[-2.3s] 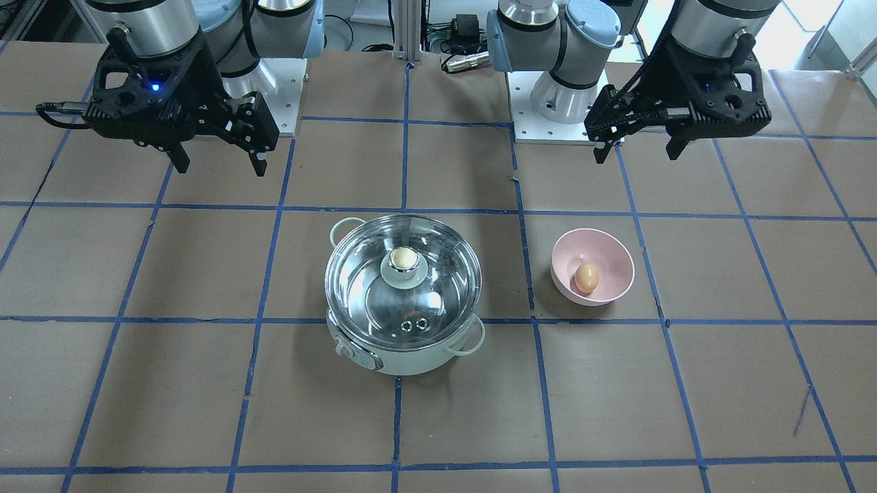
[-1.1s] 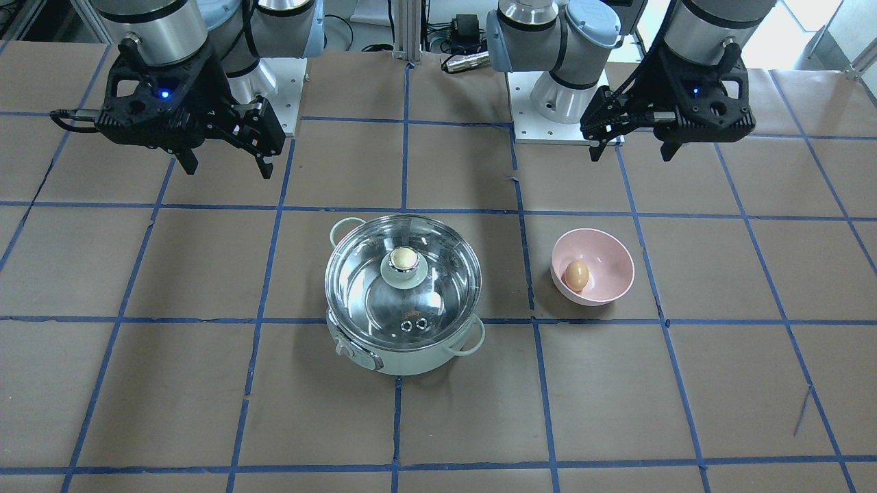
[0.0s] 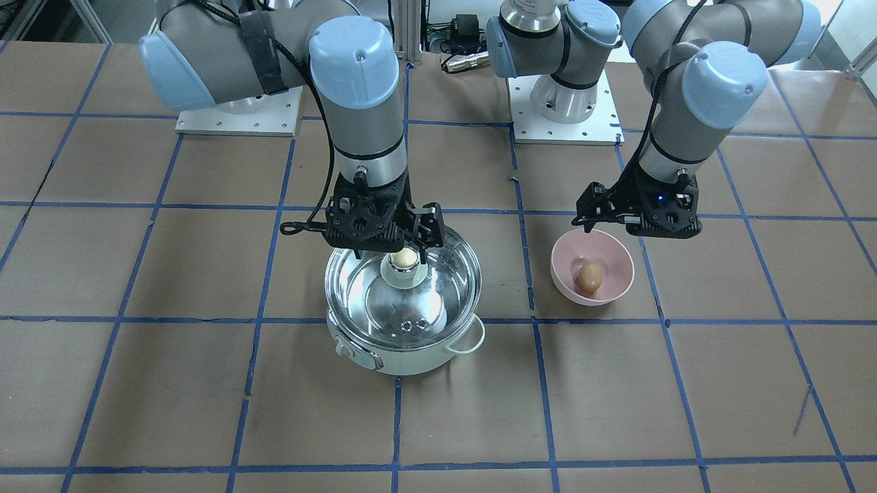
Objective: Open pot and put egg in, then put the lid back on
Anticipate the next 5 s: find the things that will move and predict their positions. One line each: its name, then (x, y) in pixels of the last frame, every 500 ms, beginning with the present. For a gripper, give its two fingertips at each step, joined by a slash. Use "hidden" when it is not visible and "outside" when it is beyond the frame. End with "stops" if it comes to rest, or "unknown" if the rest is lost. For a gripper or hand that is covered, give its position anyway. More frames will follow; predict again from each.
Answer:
glass pot lid: (403, 278) (403, 278) (399, 278) (384, 276) (322, 250) (236, 211) (227, 205) (219, 202) (215, 202) stops
robot's left gripper: (640, 233)/(587, 230) (626, 257)/(576, 255) (621, 266)/(573, 263) (615, 264)/(568, 261) (615, 264)/(568, 261) (613, 267)/(567, 265) (609, 265)/(564, 264) (607, 267)/(563, 266) (607, 276)/(564, 276) (599, 280)/(570, 280) (595, 281)/(572, 281)
robot's right gripper: (418, 262)/(360, 256) (427, 280)/(369, 274) (431, 272)/(384, 266) (413, 264)/(382, 262) (331, 231)/(295, 227) (251, 194)/(213, 191) (242, 184)/(204, 182) (239, 185)/(201, 183) (230, 185)/(192, 184) stops

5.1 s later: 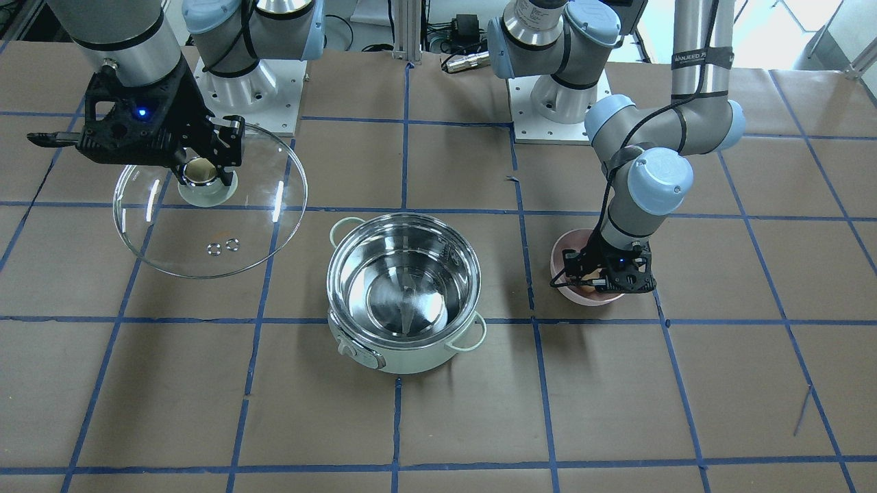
glass pot lid: (210, 200) (209, 200) (209, 200) (208, 200) (207, 200) (205, 201) (219, 205) (270, 216) (321, 227) (359, 249) (397, 270)
brown egg: (588, 277) (558, 271) (527, 266) (499, 264) (478, 279) (458, 293) (444, 304) stops
robot's left gripper: (597, 282)/(574, 282) (606, 280)/(581, 280) (593, 271)/(564, 269) (507, 267)/(476, 263) (467, 279)/(438, 275) (459, 291)/(431, 287) (478, 288)/(431, 281) (610, 258)/(546, 256) (665, 190)/(600, 191) (675, 167)/(608, 171) (674, 154)/(607, 159)
robot's right gripper: (227, 183)/(189, 182) (225, 183)/(187, 181) (226, 183)/(187, 182) (226, 183)/(187, 182) (225, 184)/(187, 182) (221, 184)/(183, 183) (221, 184)/(183, 183) (235, 183)/(198, 180) (335, 209)/(300, 207) (387, 245)/(353, 245) (416, 268)/(384, 268)

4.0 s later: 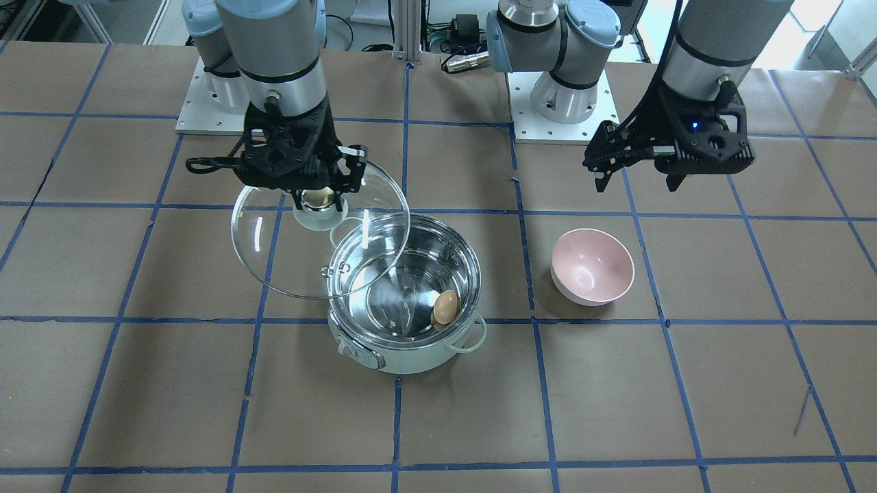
glass pot lid: (321, 227) (359, 249) (397, 270) (406, 276) stops
robot's left gripper: (665, 190)/(600, 191) (675, 167)/(608, 171) (674, 154)/(607, 159) stops
robot's right gripper: (335, 209)/(300, 207) (387, 245)/(353, 245) (416, 268)/(384, 268) (425, 266)/(394, 265) (417, 264)/(386, 262) (415, 263)/(384, 262) (417, 264)/(386, 262) (419, 264)/(387, 262) (419, 264)/(384, 263) (406, 267)/(369, 266) (300, 257)/(243, 253)

